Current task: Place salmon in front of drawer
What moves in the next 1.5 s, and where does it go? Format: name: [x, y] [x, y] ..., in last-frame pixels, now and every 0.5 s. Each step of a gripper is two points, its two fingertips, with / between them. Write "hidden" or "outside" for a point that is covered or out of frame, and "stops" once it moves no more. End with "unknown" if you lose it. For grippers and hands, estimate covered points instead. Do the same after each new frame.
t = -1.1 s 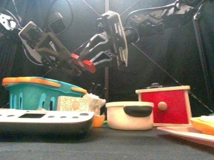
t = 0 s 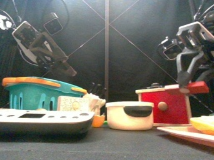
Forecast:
red toy salmon slice: [187, 88] [194, 104] [194, 109] [195, 120]
right gripper: [184, 90]/[190, 88] [192, 106]/[195, 104] [192, 112]/[196, 110] [189, 115]/[196, 115]

